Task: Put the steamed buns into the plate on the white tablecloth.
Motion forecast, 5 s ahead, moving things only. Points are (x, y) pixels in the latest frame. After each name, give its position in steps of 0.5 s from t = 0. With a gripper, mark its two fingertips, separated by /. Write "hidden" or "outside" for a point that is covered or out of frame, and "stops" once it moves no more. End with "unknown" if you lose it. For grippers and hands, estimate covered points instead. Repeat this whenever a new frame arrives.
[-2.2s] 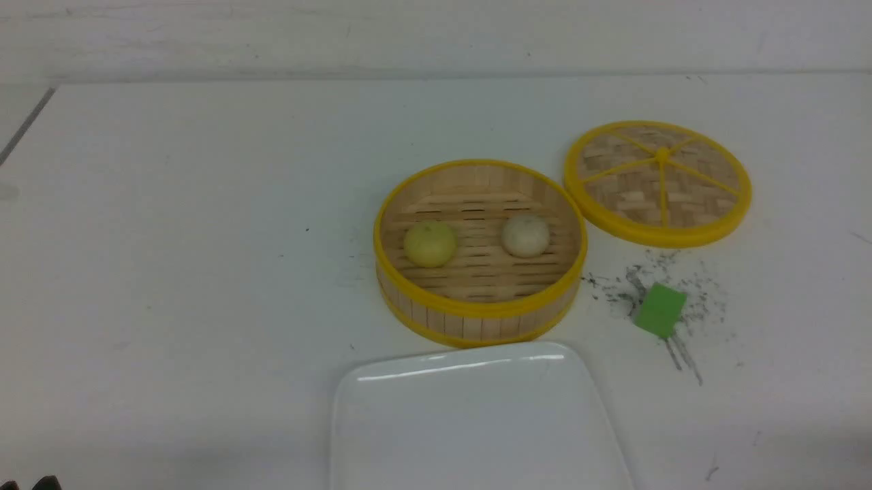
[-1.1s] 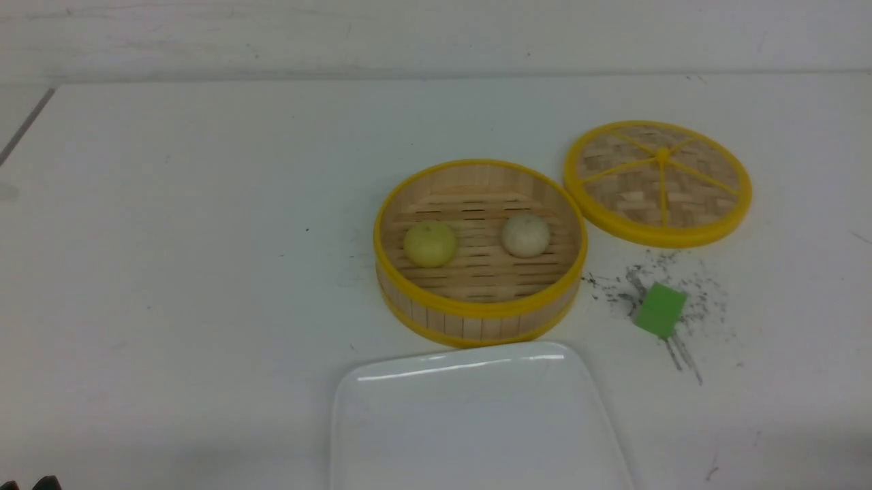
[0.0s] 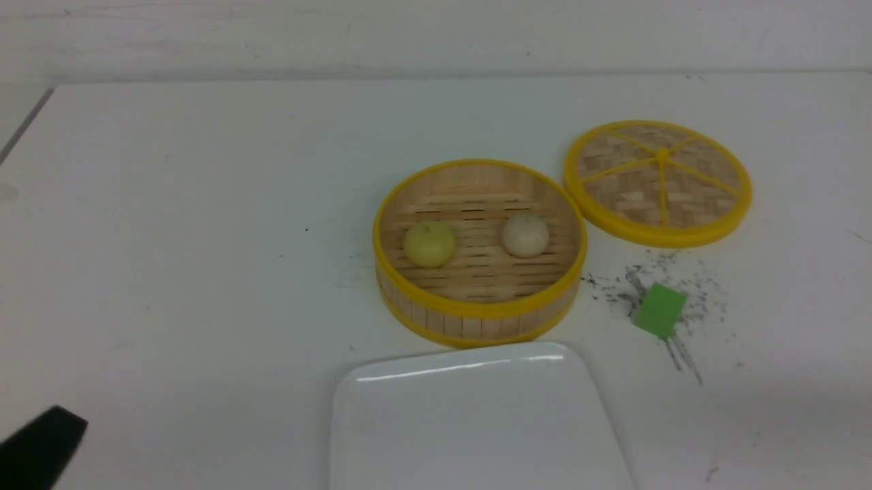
white steamed bun: (526, 235) (526, 235) (526, 235) (526, 235) (537, 226) (558, 330) (562, 417) (554, 439) (547, 461) stops
robot's left gripper: (60, 434)/(64, 425) outside outside outside outside outside outside outside outside (230, 347)/(230, 347) (393, 217)/(434, 217)
robot's right gripper: outside (863, 421)/(863, 421) (567, 298)/(570, 297) (528, 205)/(563, 197) (519, 216)/(532, 213) (583, 238)/(587, 237) (515, 441)/(528, 434) (503, 399)/(547, 370) (809, 292)/(813, 289) outside outside

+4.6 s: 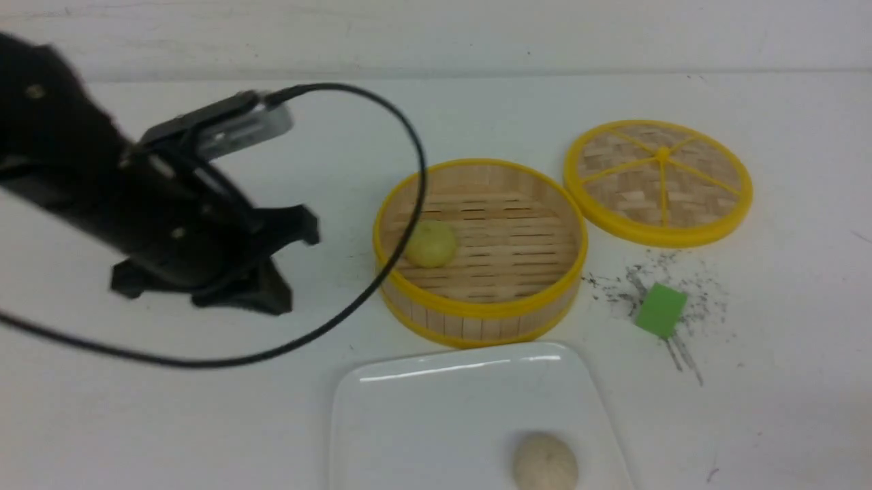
yellow steamed bun: (431, 244) (431, 244) (432, 225) (418, 295) (413, 403) (416, 453) stops
robot's left gripper: (284, 307)/(286, 306) (409, 213)/(453, 216) (424, 253)/(429, 254) (424, 236)/(427, 237) (422, 439)/(446, 447) (426, 363)/(483, 378) (442, 366)/(467, 373) (445, 368)/(450, 369) (444, 369)/(446, 370) (430, 358)/(432, 359) (406, 296)/(408, 297)

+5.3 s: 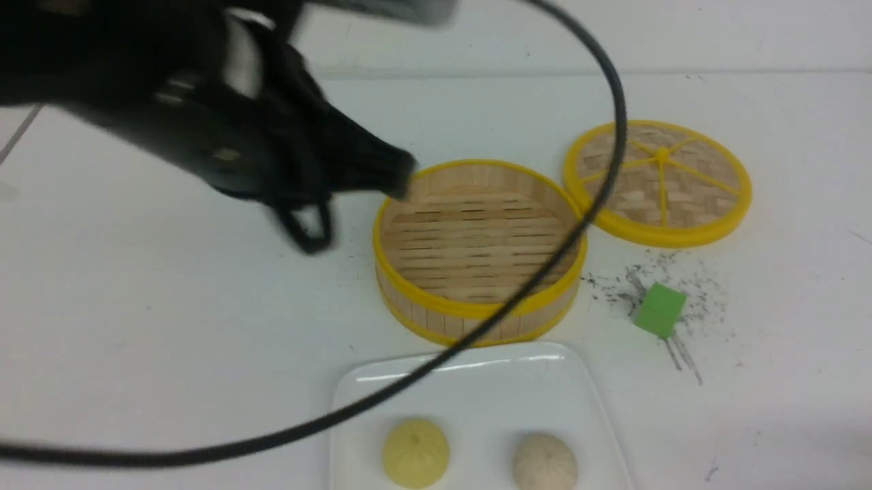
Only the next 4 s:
robot's left gripper: (321, 182)/(324, 183) outside outside (250, 363)/(253, 366) (185, 365)/(192, 369) (151, 468)/(158, 469) (32, 471)/(42, 470) outside outside

